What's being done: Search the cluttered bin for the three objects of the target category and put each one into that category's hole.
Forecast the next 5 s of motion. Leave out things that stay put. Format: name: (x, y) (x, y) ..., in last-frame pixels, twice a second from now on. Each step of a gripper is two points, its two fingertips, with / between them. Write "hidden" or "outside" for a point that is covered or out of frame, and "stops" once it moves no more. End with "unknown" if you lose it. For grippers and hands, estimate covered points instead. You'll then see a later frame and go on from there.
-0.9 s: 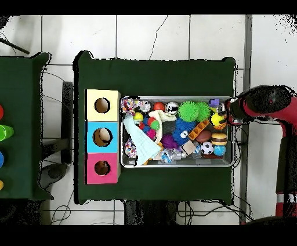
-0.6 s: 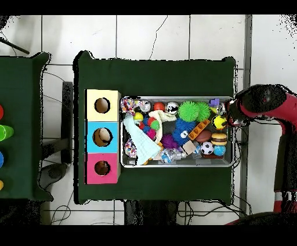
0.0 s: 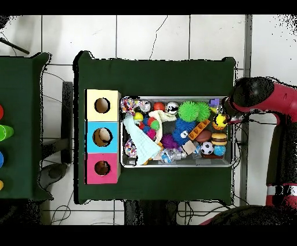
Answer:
yellow tennis ball: (221, 121) (228, 121) (233, 122) (223, 117) (217, 114) (218, 115) (218, 114) (214, 111) (201, 105) (190, 102) (191, 102)
gripper: (225, 119)/(224, 116) (232, 120)/(231, 117) (236, 122)/(236, 118) (227, 114)/(226, 111) (220, 112)/(218, 108) (222, 114)/(221, 110) (224, 114)/(224, 111) (218, 109)/(218, 106) (204, 102)/(203, 98) (192, 99)/(192, 95) (194, 100)/(194, 96)

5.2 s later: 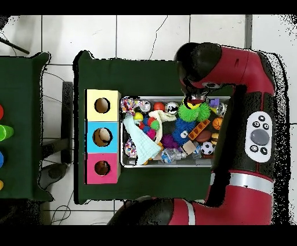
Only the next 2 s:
yellow tennis ball: (192, 103) (194, 104) (184, 97) (158, 69) (142, 44)
gripper: (195, 100)/(195, 96) (196, 101)/(196, 97) (198, 106)/(198, 97) (202, 107)/(202, 98) (201, 107)/(202, 97)

